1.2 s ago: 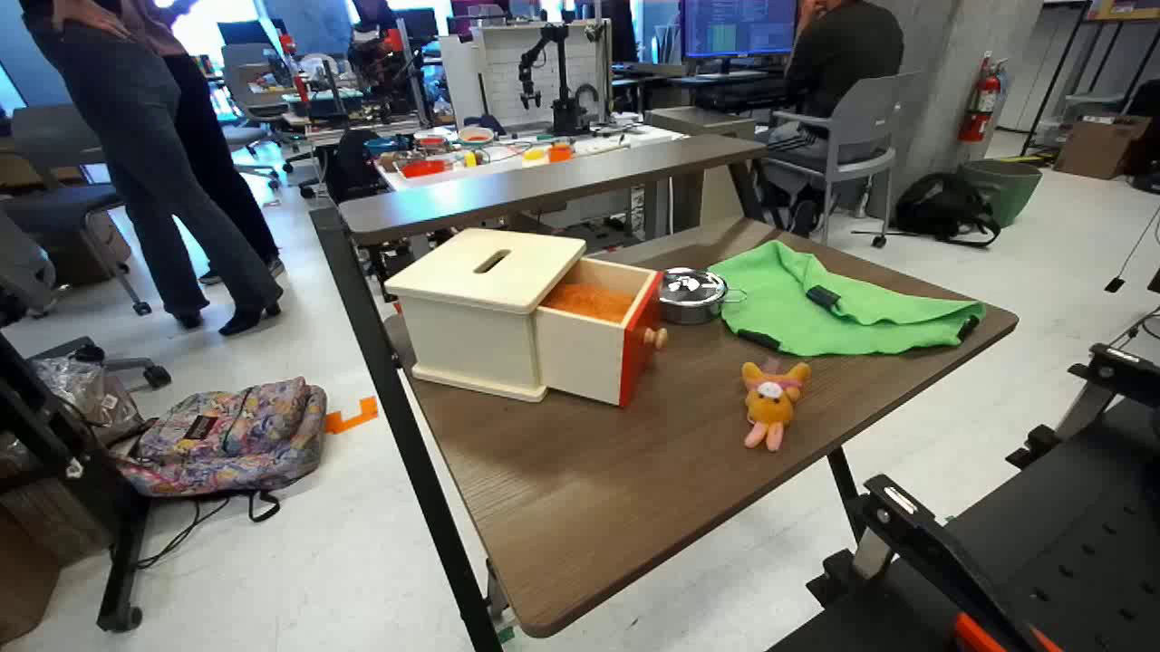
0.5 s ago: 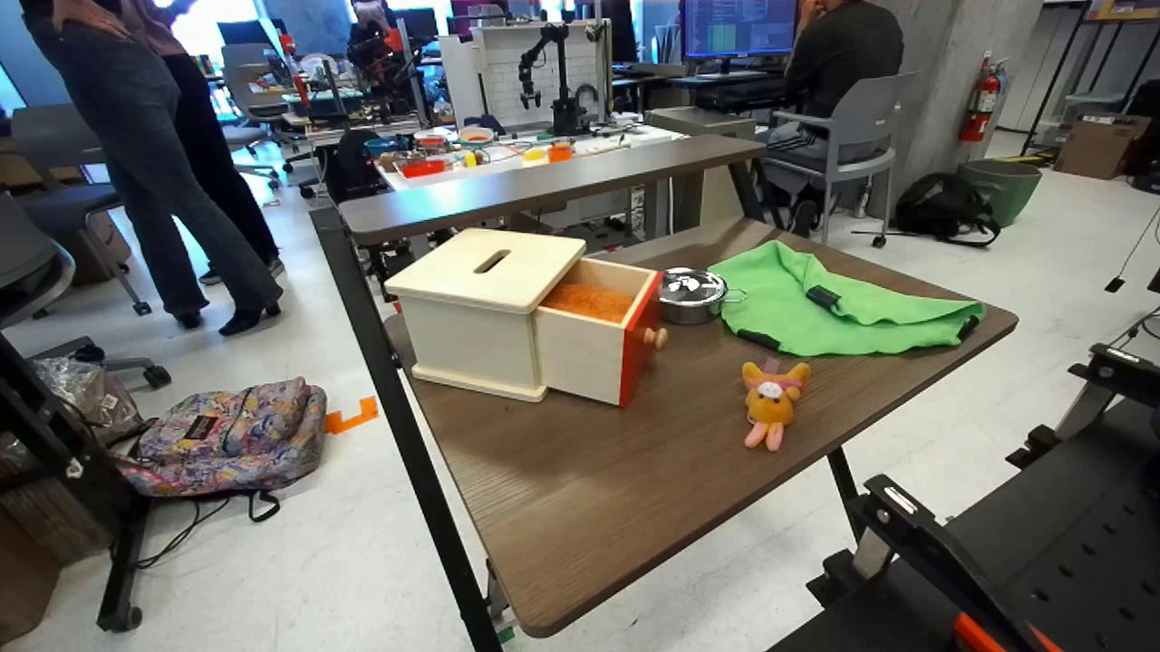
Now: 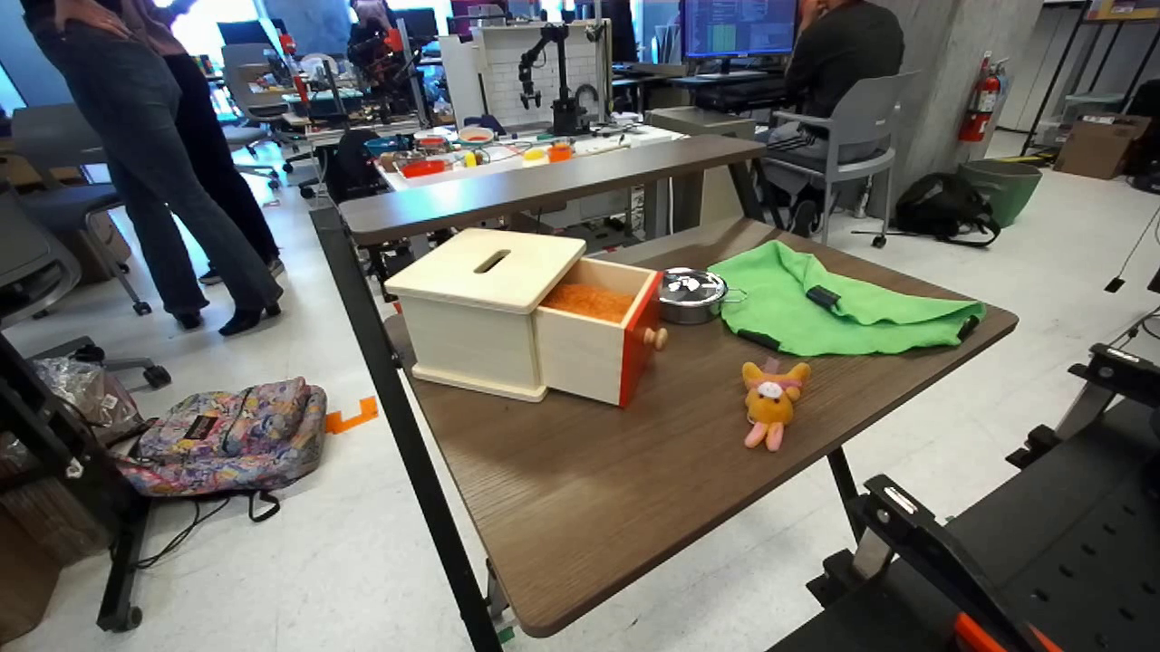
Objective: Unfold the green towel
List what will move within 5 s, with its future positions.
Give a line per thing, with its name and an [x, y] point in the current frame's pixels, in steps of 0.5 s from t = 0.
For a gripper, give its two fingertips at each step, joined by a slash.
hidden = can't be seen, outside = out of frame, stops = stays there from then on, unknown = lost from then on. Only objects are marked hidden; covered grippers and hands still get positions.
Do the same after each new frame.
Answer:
gripper: outside [1131, 36]/[1048, 46] [1027, 141]/[949, 153] [1005, 178]/[930, 192] [990, 200]/[917, 214] [964, 239]/[895, 256] [945, 272]/[878, 289] [928, 287]/[862, 303] [911, 287]/[846, 302] [890, 288]/[830, 303] [868, 302]/[844, 308]

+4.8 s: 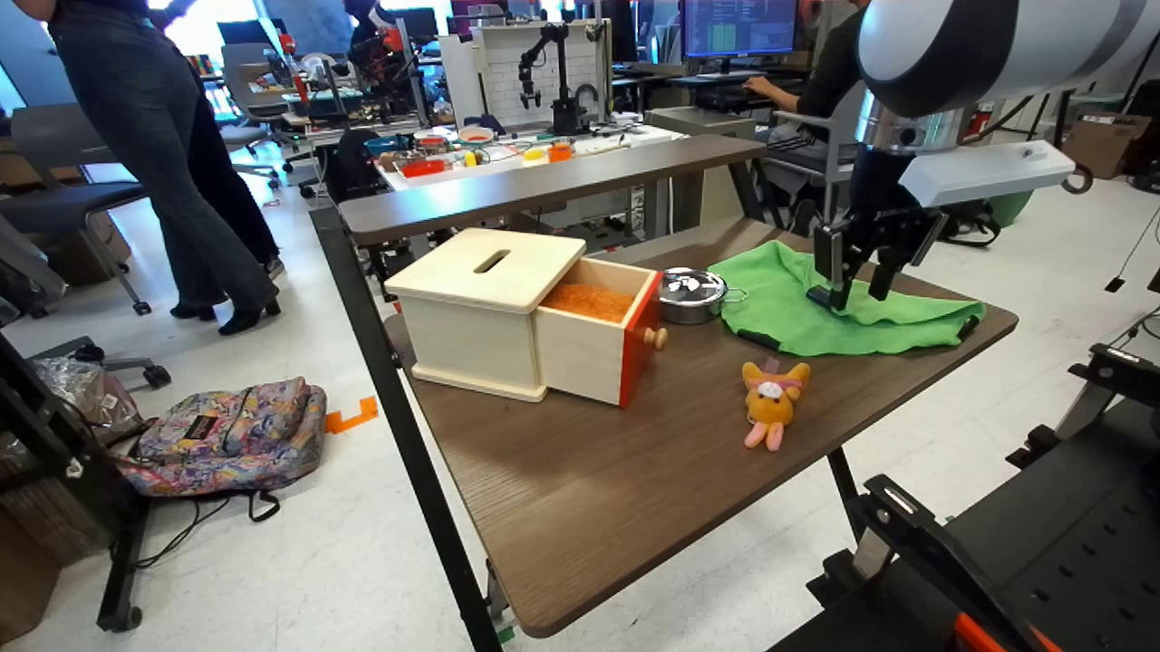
green towel: [830, 308] [830, 308] [830, 308] [830, 308] [830, 308] [832, 306] [839, 298] [847, 290] [855, 295] stops
gripper: [876, 296]/[837, 306] [858, 316]/[856, 317] [862, 321]/[853, 323] [878, 314]/[837, 324] [856, 321]/[851, 322] [848, 303]/[847, 303] [874, 239]/[873, 240] [927, 238]/[926, 238] [962, 246]/[961, 246] [966, 261]/[953, 262] [982, 273]/[933, 276]

